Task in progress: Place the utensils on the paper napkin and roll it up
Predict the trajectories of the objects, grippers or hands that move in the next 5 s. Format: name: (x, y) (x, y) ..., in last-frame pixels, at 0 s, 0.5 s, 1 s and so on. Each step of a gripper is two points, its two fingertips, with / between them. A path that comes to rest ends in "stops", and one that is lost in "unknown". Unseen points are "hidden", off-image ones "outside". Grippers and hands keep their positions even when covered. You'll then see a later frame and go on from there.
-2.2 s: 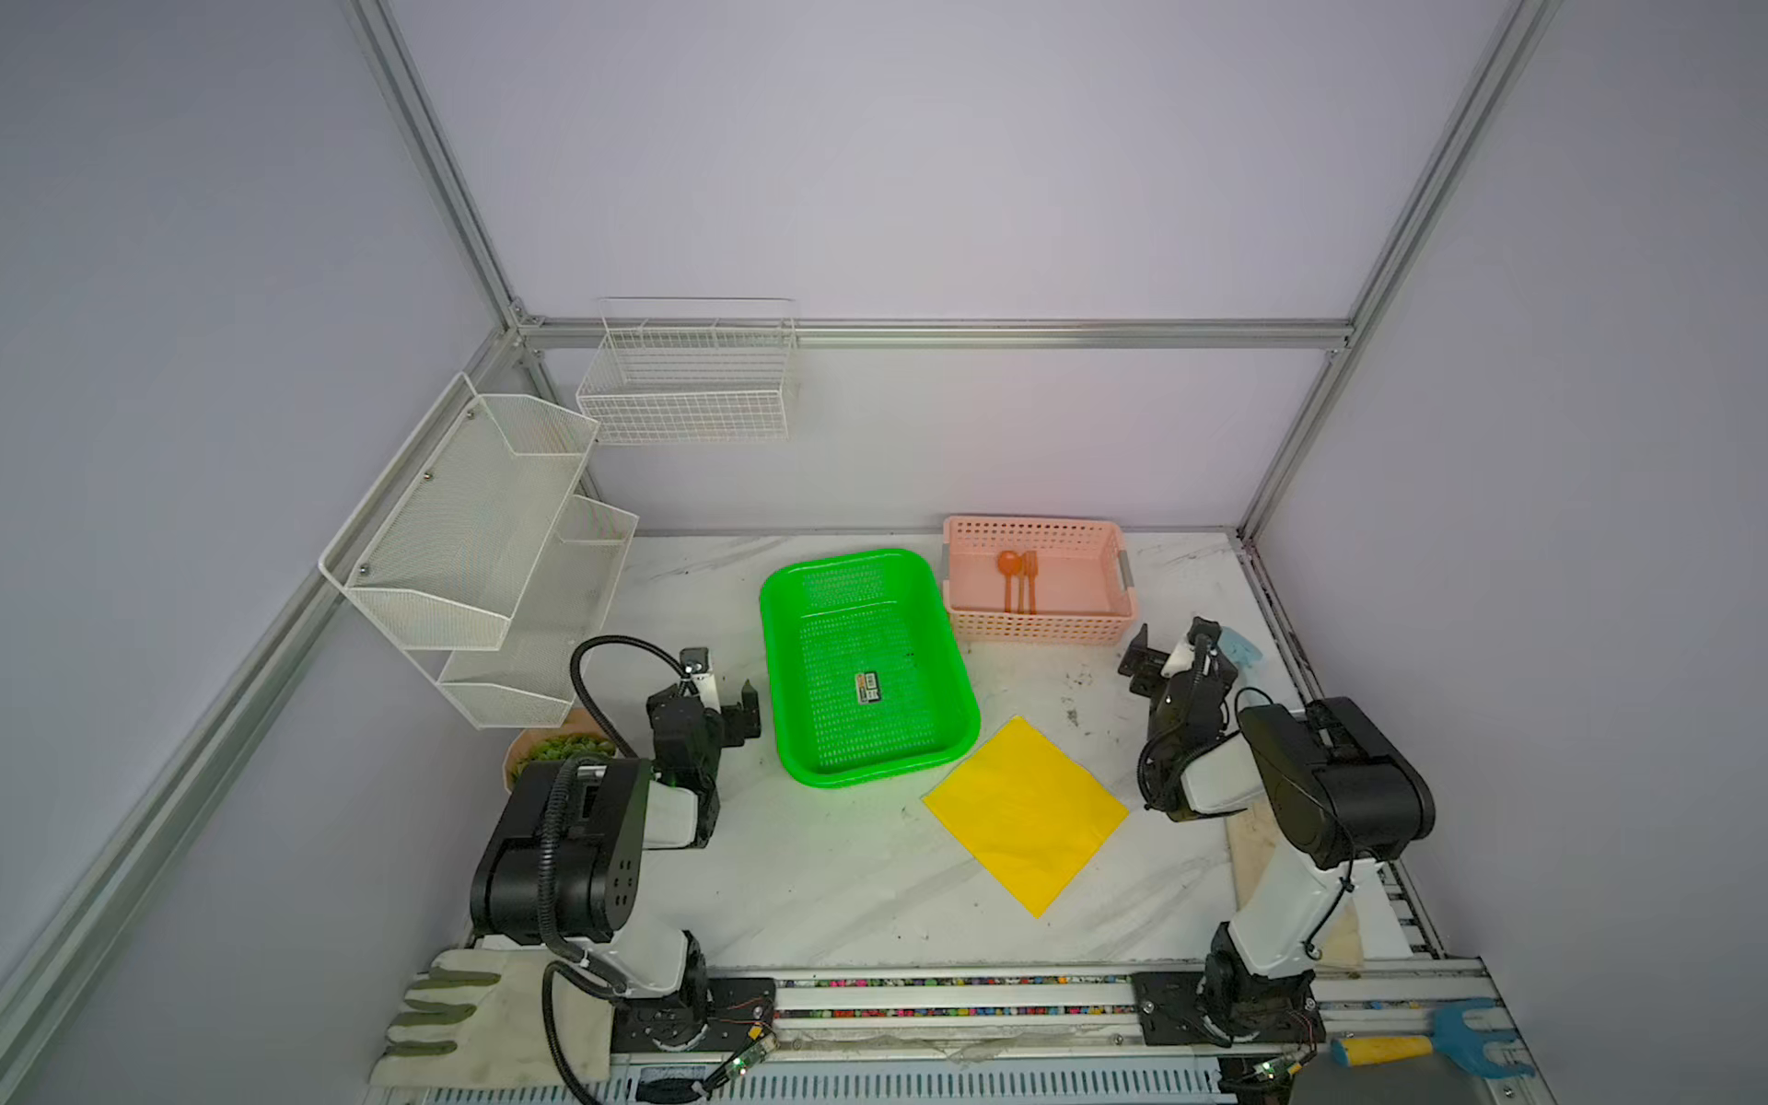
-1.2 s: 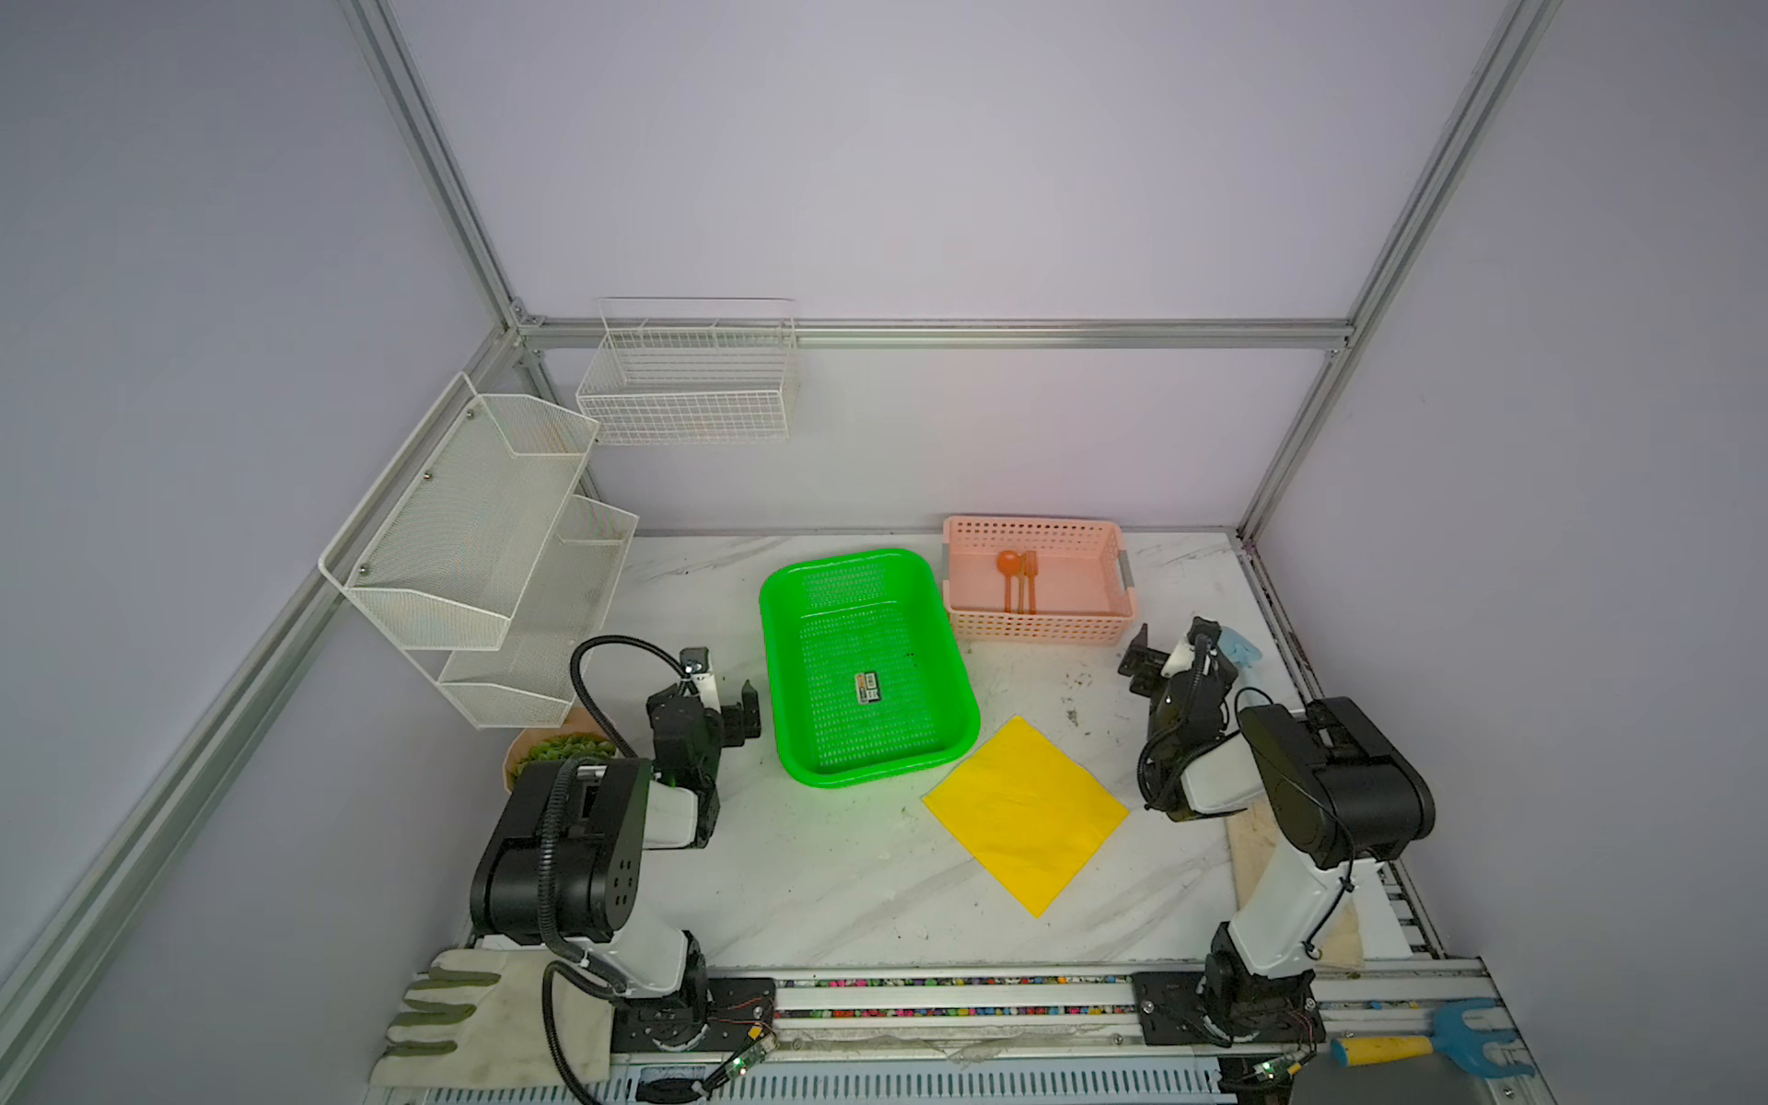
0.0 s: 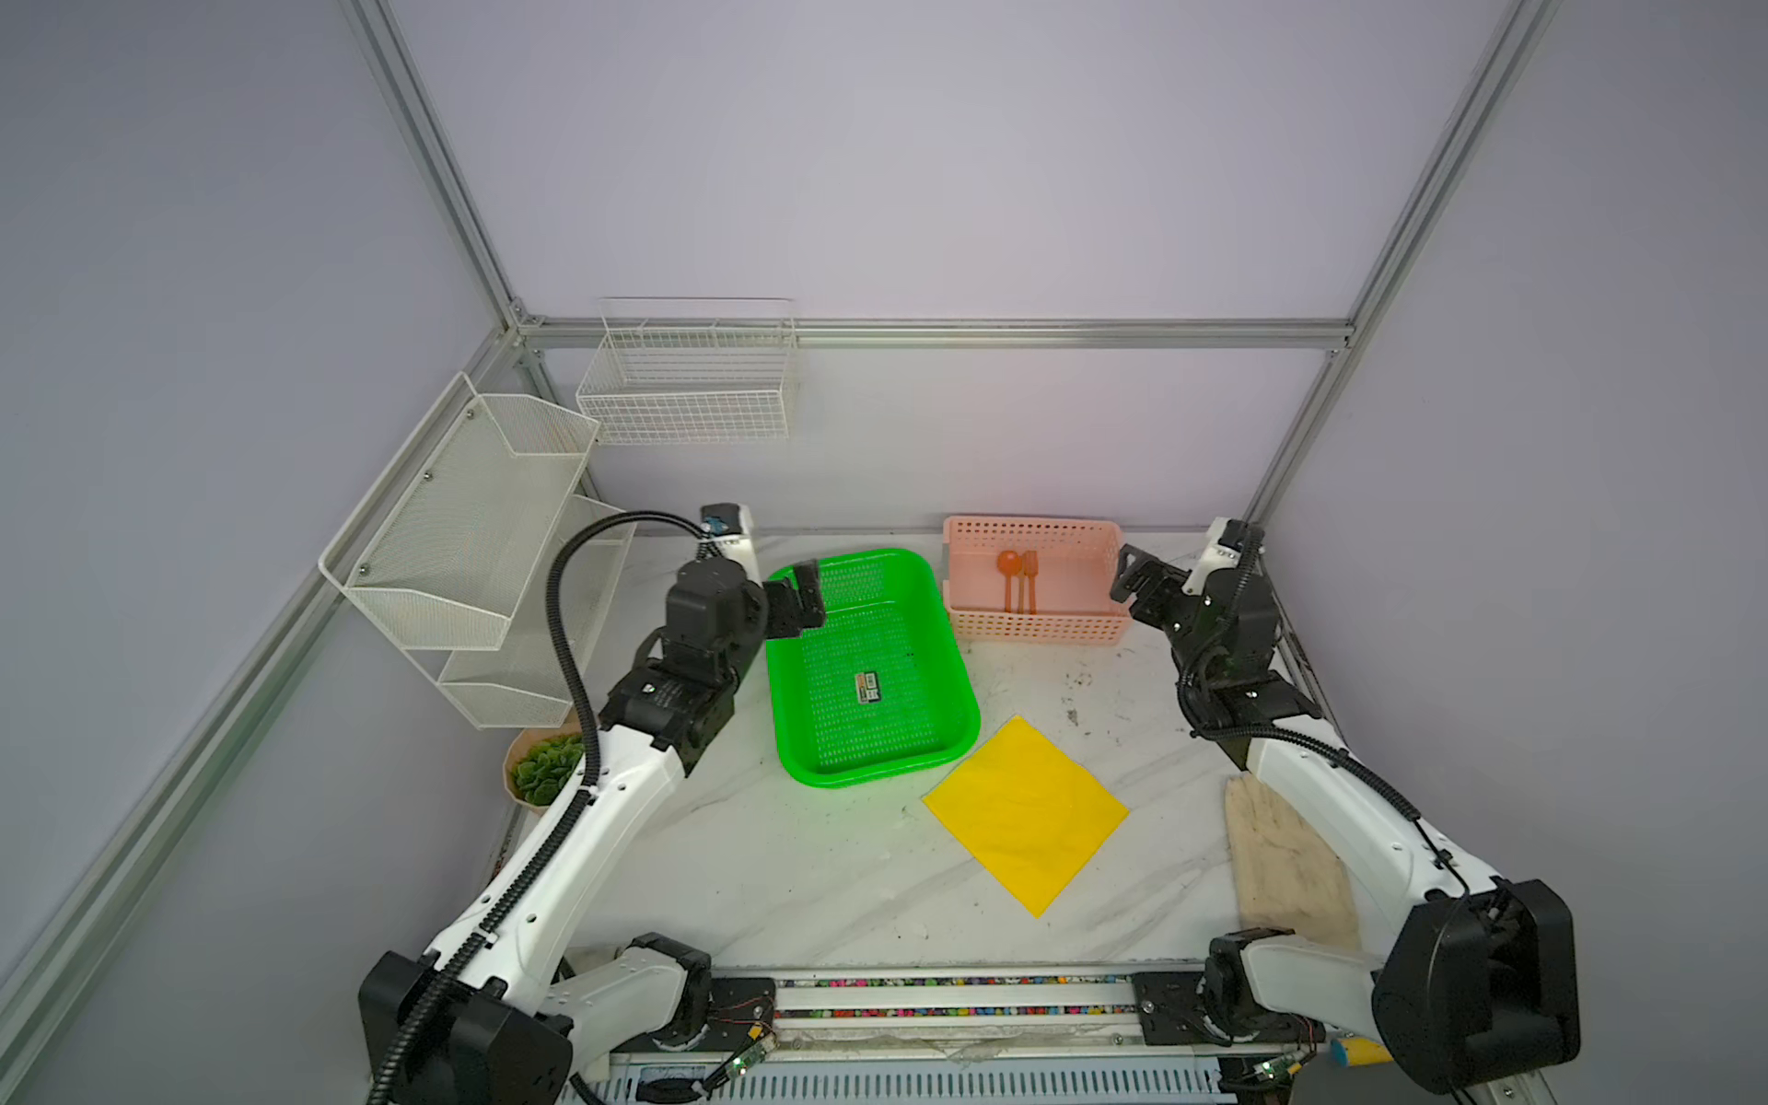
green plastic tray: (867, 666) (868, 666) (872, 667) (857, 660) (797, 634) (755, 632) stops
yellow paper napkin: (1025, 815) (1025, 815) (1025, 815) (1025, 815) (1025, 815) (1025, 815) (1025, 815) (1025, 815) (1025, 815) (1000, 807) (976, 799)
robot's left gripper: (742, 573)/(817, 566) (940, 734)/(1008, 751) (987, 694)/(1053, 707) (948, 696)/(981, 700) (882, 672)/(900, 672) (821, 693)/(840, 692) (827, 675)/(884, 674) (995, 740)/(1036, 749) (1009, 780)/(1044, 785) (980, 773)/(1011, 775) (946, 769)/(977, 772)
robot's right gripper: (1125, 548)/(1184, 574) (1125, 591)/(1177, 617) (1153, 583)/(1208, 613) (1156, 581)/(1210, 612) (1153, 585)/(1206, 615) (1138, 599)/(1190, 627) (1124, 610)/(1174, 635) (1119, 594)/(1169, 618) (1128, 577)/(1179, 602) (1128, 582)/(1178, 606) (1081, 577)/(1127, 592)

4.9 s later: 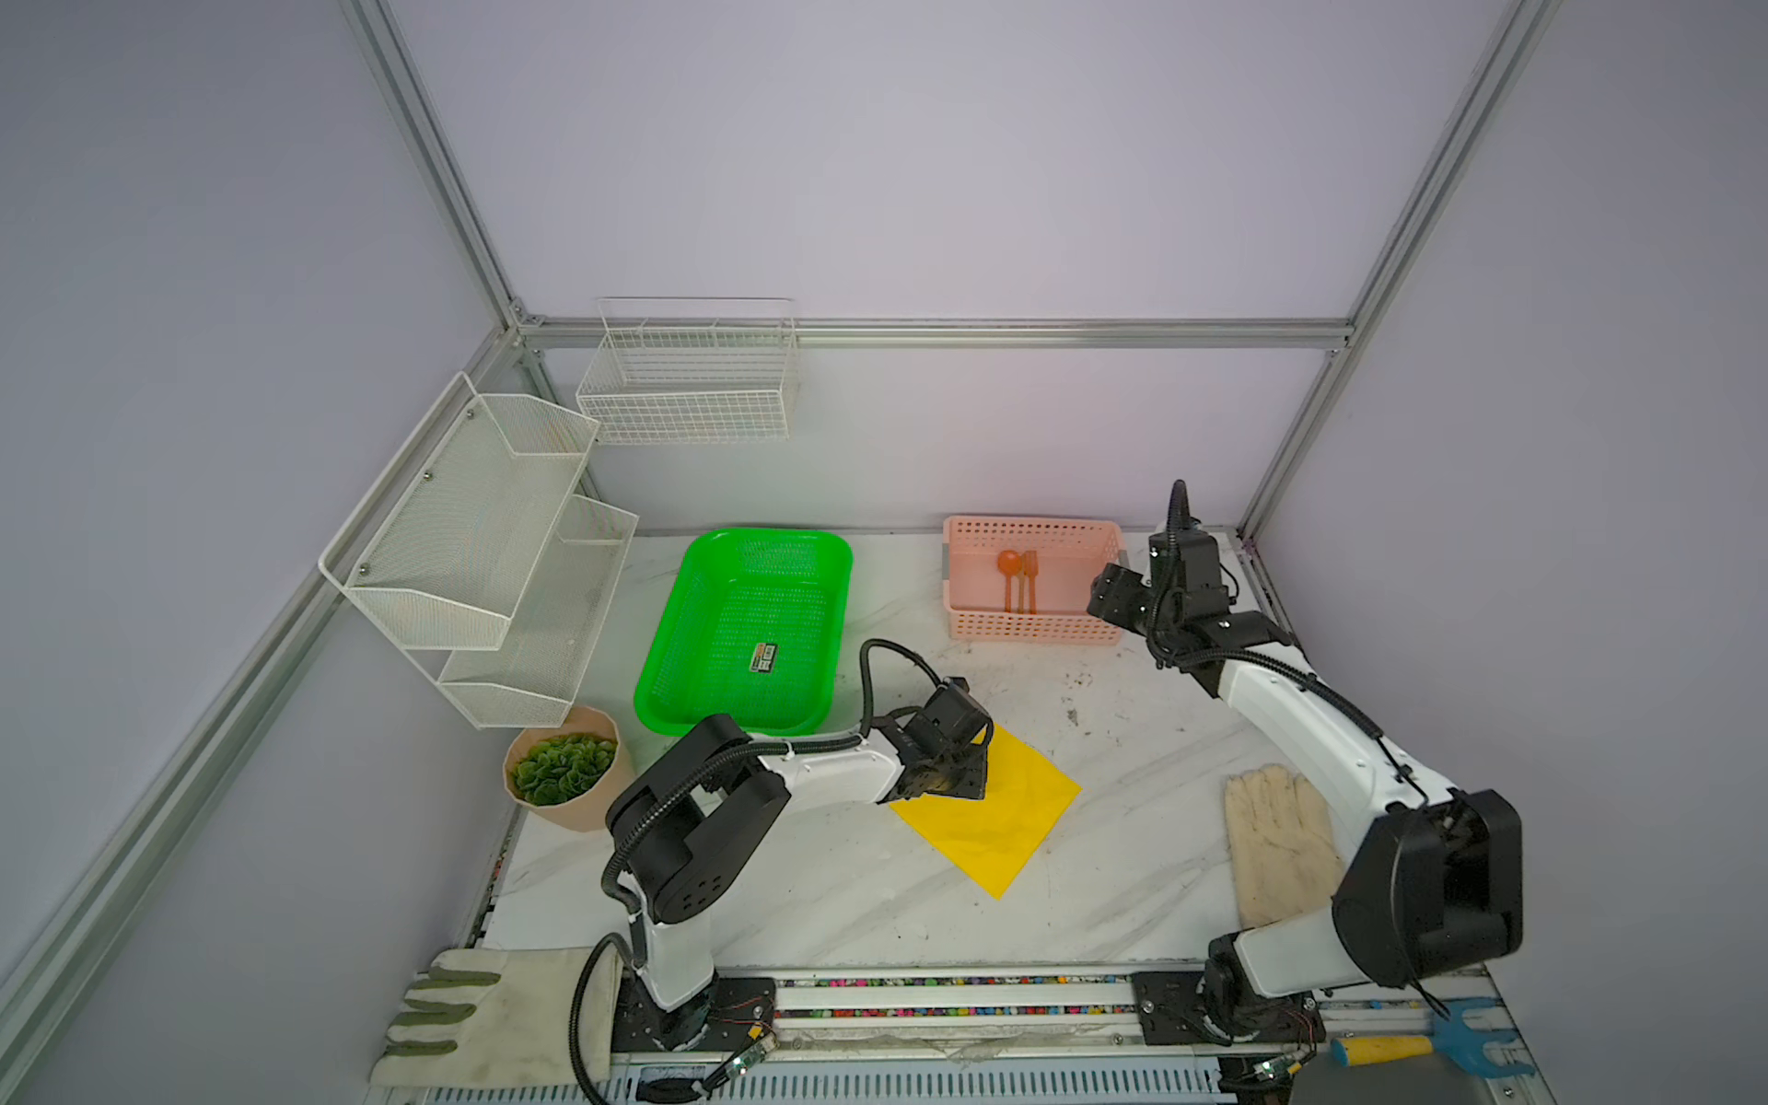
pink basket: (1036, 577) (1036, 577) (1036, 577) (1036, 577) (1036, 577) (1036, 577) (1036, 578) (1027, 583) (1004, 591) (990, 594) (982, 594)
orange fork: (1030, 580) (1030, 580) (1030, 580) (1030, 580) (1030, 580) (1030, 580) (1030, 580) (1020, 584) (994, 593) (980, 597) (975, 597)
orange spoon: (1008, 577) (1008, 577) (1008, 577) (1008, 577) (1008, 577) (1008, 577) (1008, 577) (998, 581) (972, 590) (957, 594) (951, 594)
orange knife: (1019, 583) (1019, 583) (1019, 583) (1019, 583) (1019, 583) (1019, 583) (1019, 583) (1009, 587) (983, 596) (969, 599) (964, 599)
robot's left gripper: (953, 772)/(984, 775) (939, 719)/(977, 727) (918, 539)/(951, 538) (922, 558)/(954, 556) (944, 566)/(971, 563) (944, 573)/(971, 571) (936, 592)/(959, 590) (936, 595)/(945, 594) (912, 615)/(918, 615) (865, 622)/(896, 615) (861, 589)/(905, 578)
robot's right gripper: (1096, 582)/(1145, 601) (1061, 533)/(1109, 546) (1077, 524)/(1124, 538) (1071, 548)/(1116, 562) (1079, 538)/(1126, 553) (1089, 539)/(1136, 555) (1090, 545)/(1137, 562) (1093, 540)/(1141, 557) (1087, 543)/(1134, 558) (1021, 547)/(1058, 553) (983, 556)/(1012, 557)

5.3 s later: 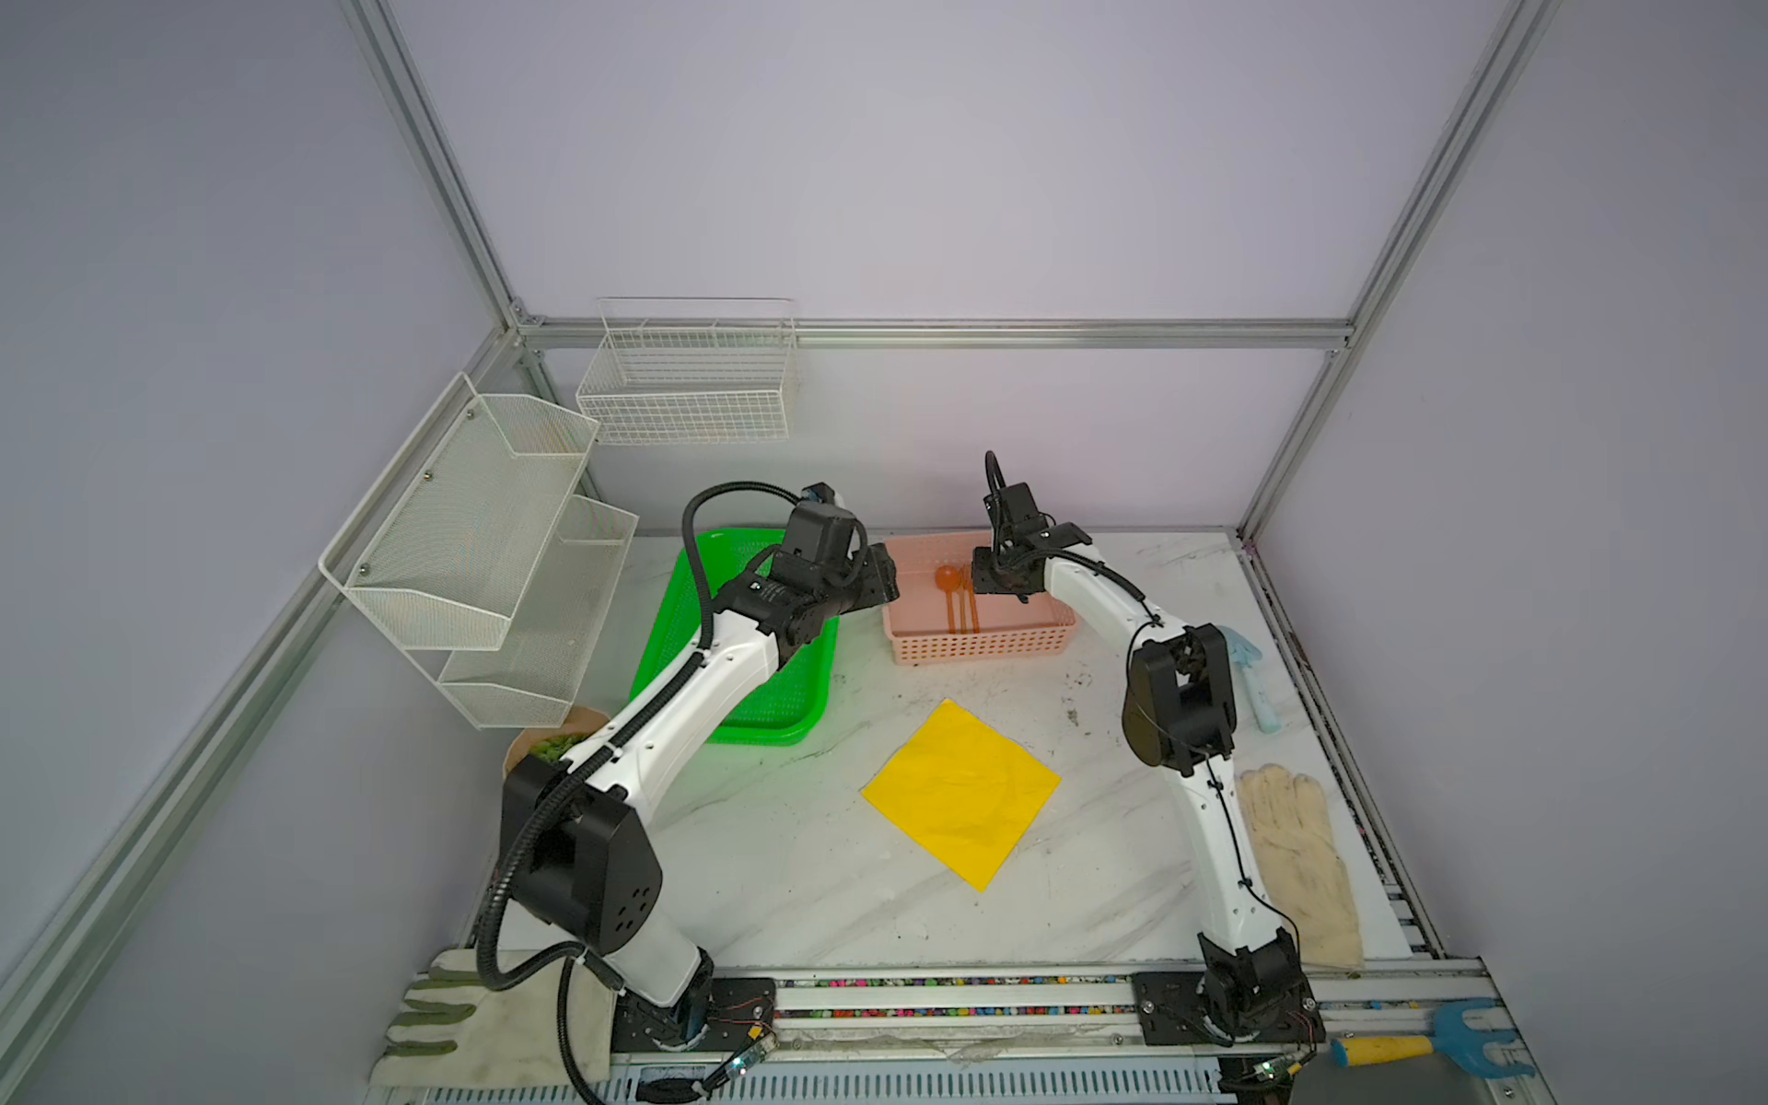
orange fork: (972, 597) (972, 597) (972, 597) (974, 597) (983, 560) (988, 564) (978, 679) (966, 748) (959, 761) stops
robot's left gripper: (849, 578)/(894, 566) (819, 601)/(866, 592) (808, 614)/(855, 604) (782, 617)/(832, 607) (771, 618)/(820, 607) (760, 624)/(810, 613) (760, 669)/(808, 658) (764, 691)/(810, 678) stops
robot's right gripper: (975, 576)/(1002, 576) (963, 594)/(989, 593) (967, 600)/(988, 599) (972, 602)/(981, 601) (975, 572)/(982, 572) (980, 533)/(988, 533) (984, 674)/(992, 673) (956, 735)/(962, 735) (949, 747)/(956, 747) stops

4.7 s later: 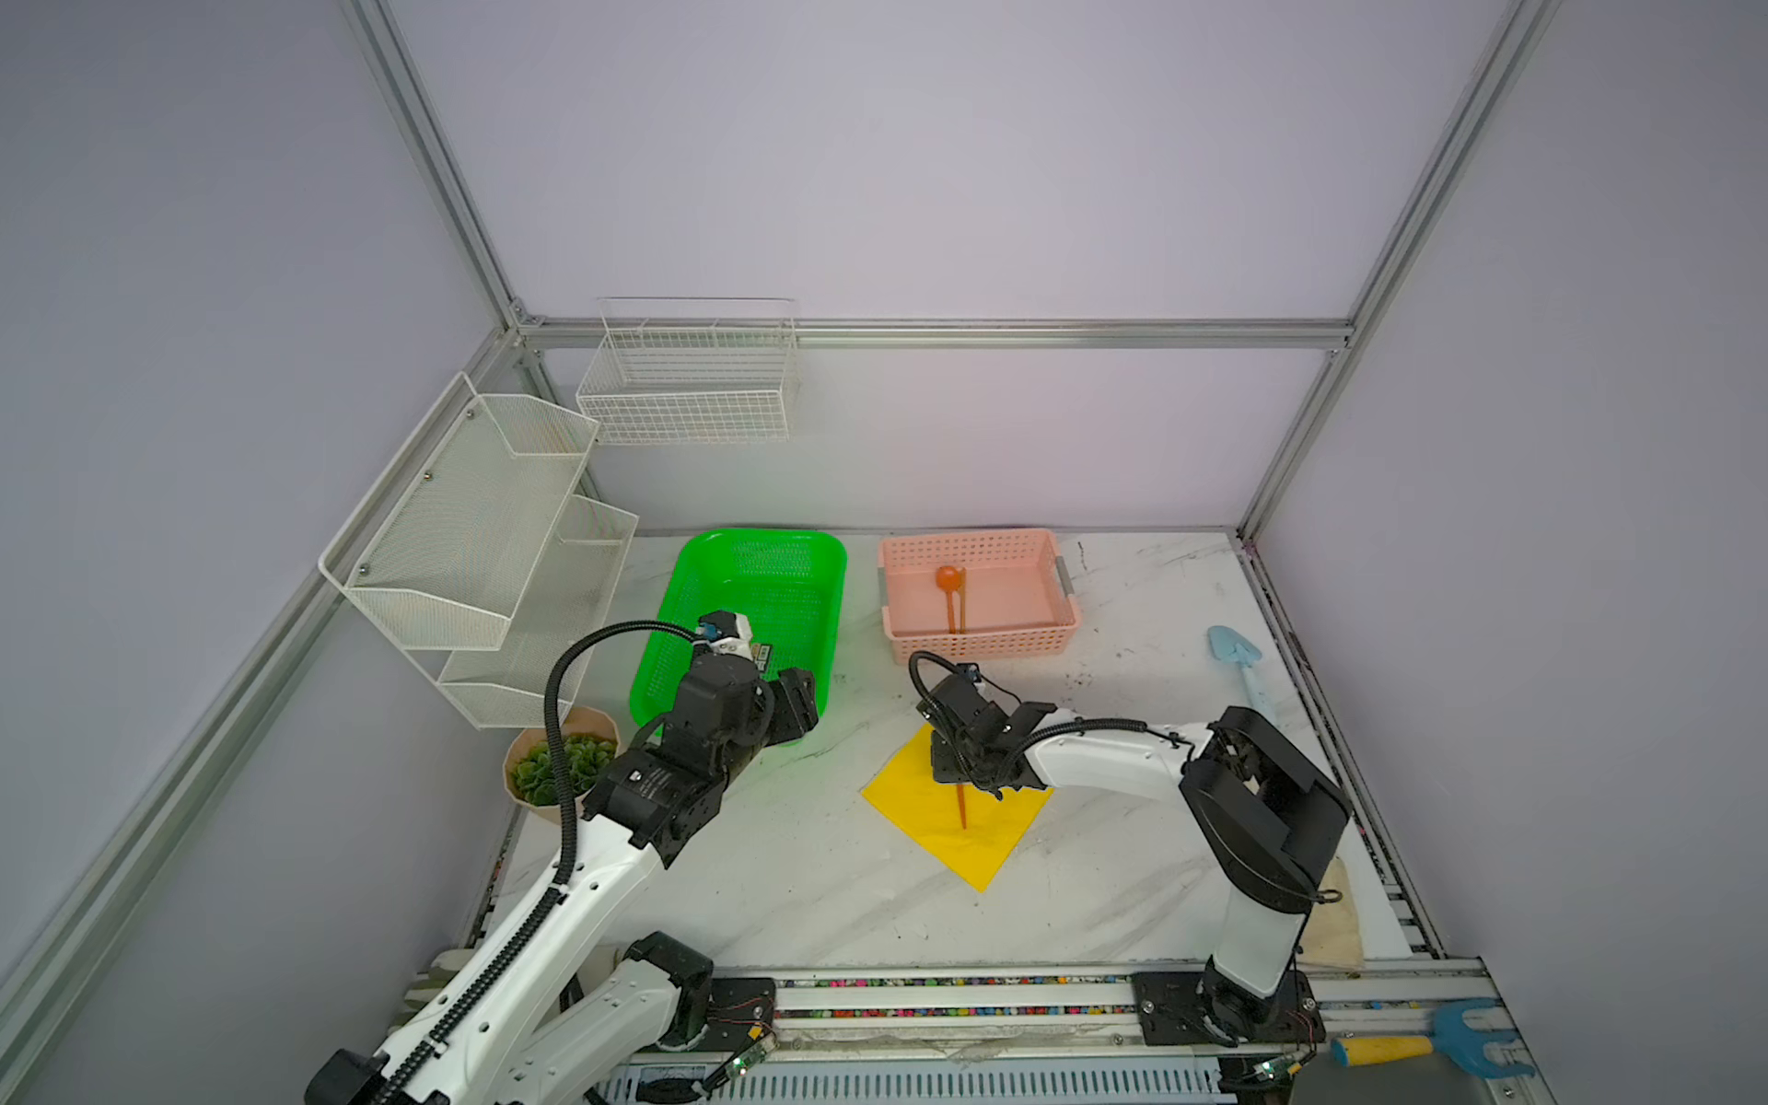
orange spoon: (947, 594) (947, 594) (947, 594) (947, 594) (947, 594) (947, 594) (949, 594) (952, 594) (953, 560) (980, 560) (987, 721)
robot's right gripper: (951, 754)/(958, 753) (947, 758)/(965, 757) (927, 686)/(956, 685) (958, 532)/(976, 534) (946, 577)/(960, 578) (943, 596)/(957, 596) (940, 601)/(953, 602) (951, 599)/(956, 599) (944, 575)/(949, 575) (972, 555)/(978, 555) (984, 707)/(990, 707)

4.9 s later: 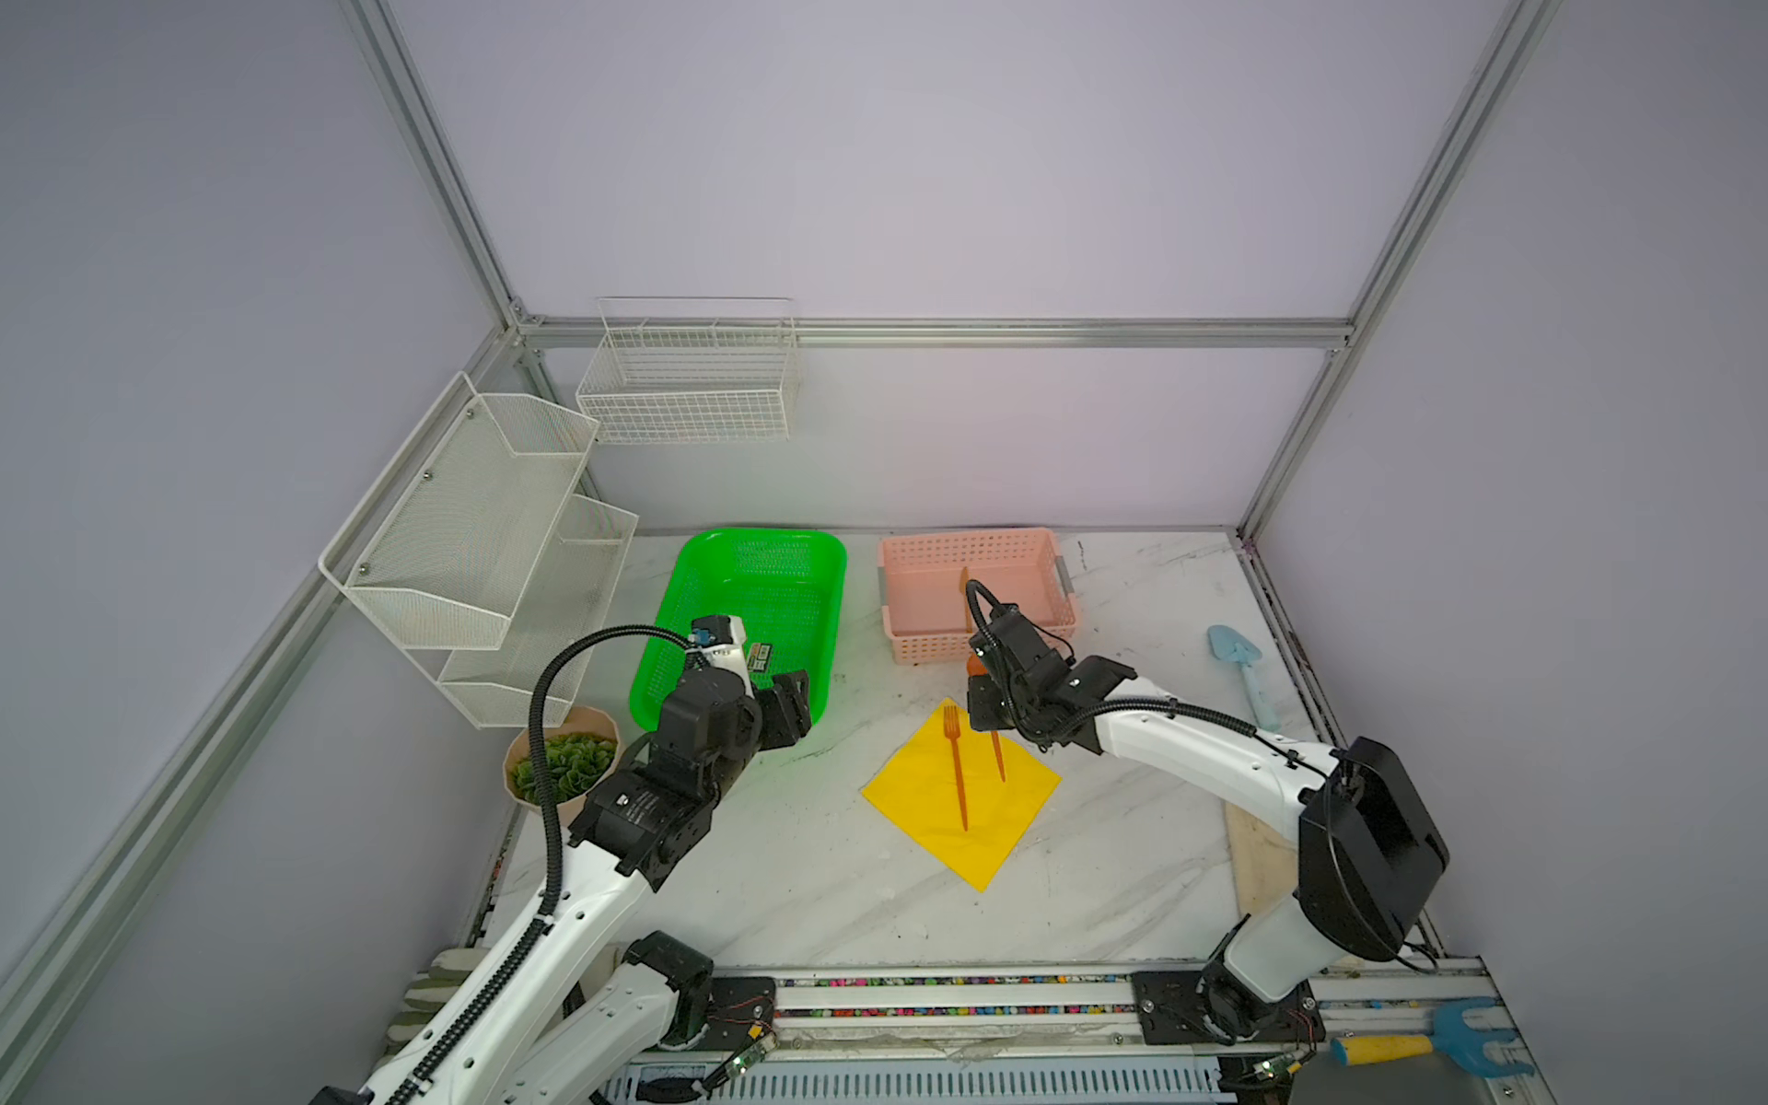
orange spoon: (989, 713) (981, 754) stops
robot's right gripper: (985, 696)/(990, 696) (975, 742)/(980, 742) (971, 743)/(976, 743) (968, 746)/(972, 746) (966, 749)/(971, 749) (957, 740)/(973, 740) (959, 534)/(982, 537) (963, 587)/(979, 587) (963, 590)/(978, 590) stops

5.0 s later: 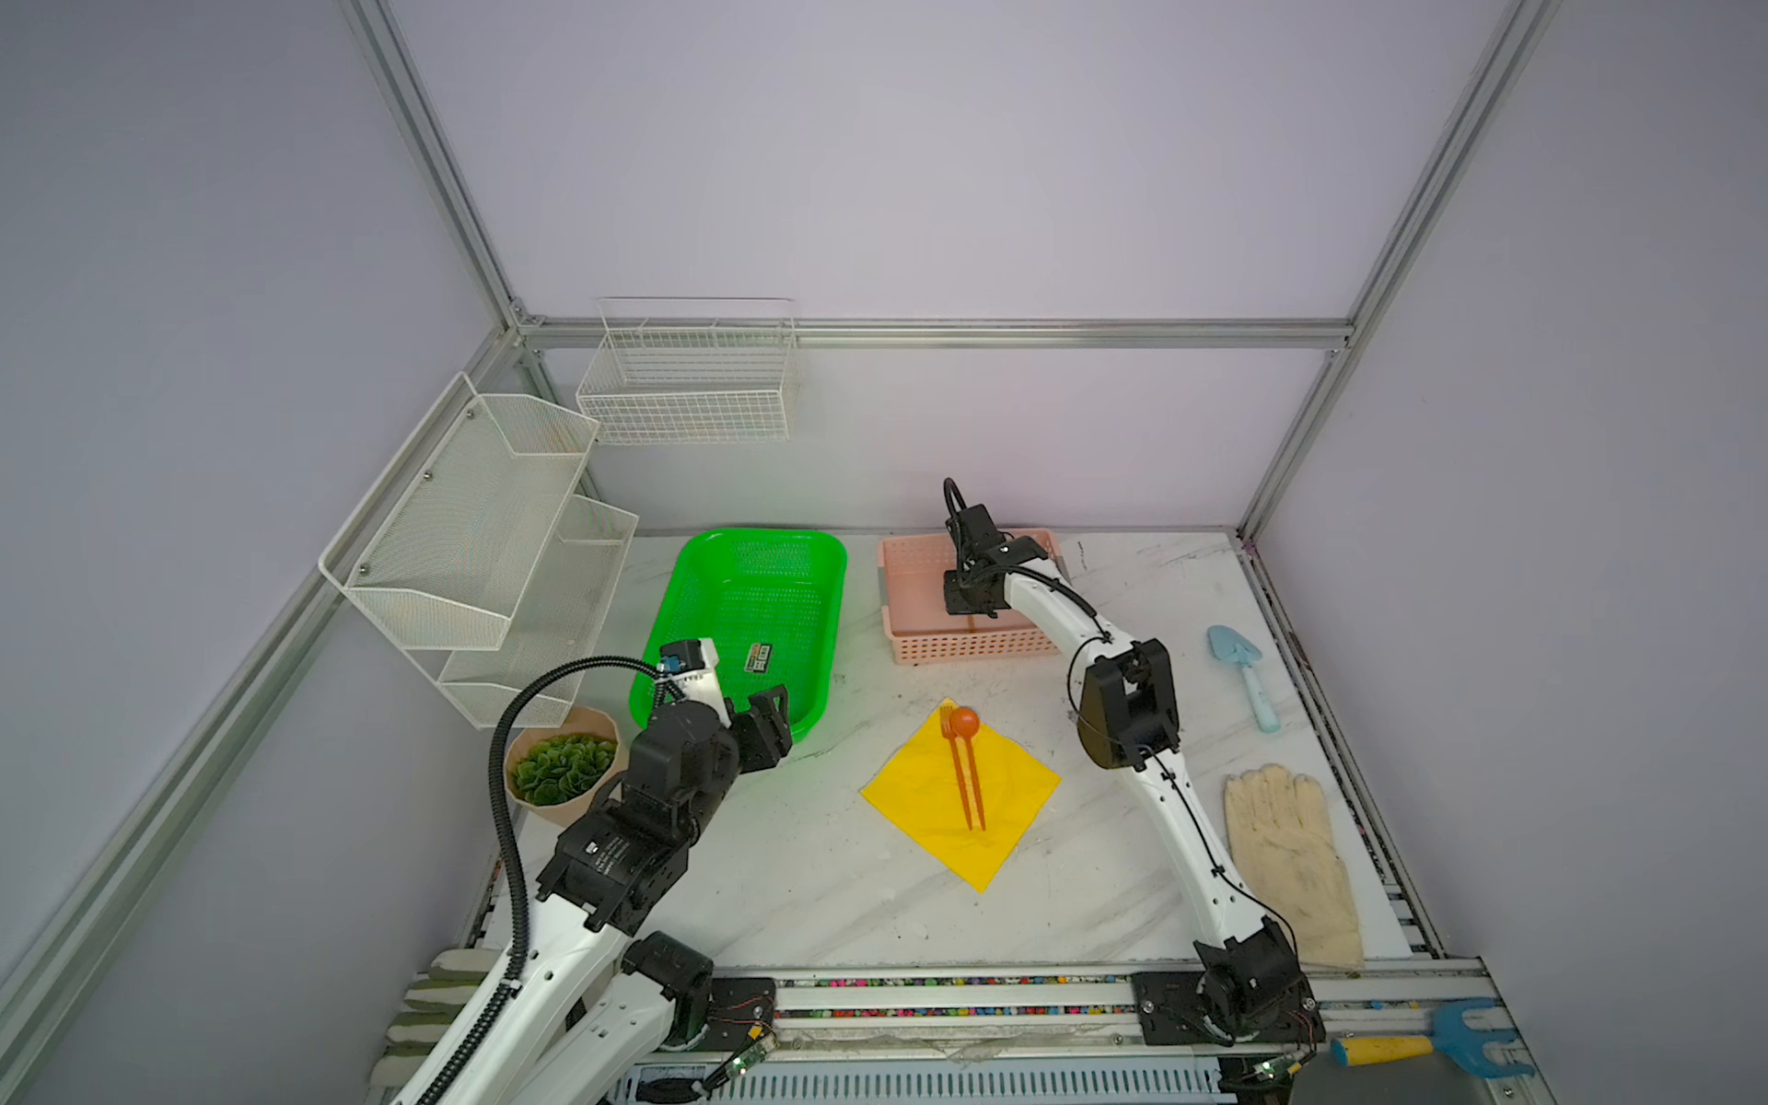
orange knife: (967, 599) (969, 530) (944, 682) (941, 744) (942, 757) (942, 762) stops
robot's right gripper: (964, 599)/(968, 598) (971, 494)/(975, 494) (934, 680)/(938, 679) (938, 733)/(942, 732) (934, 738)/(938, 738) (938, 745)/(941, 745) (938, 748)/(941, 748) stops

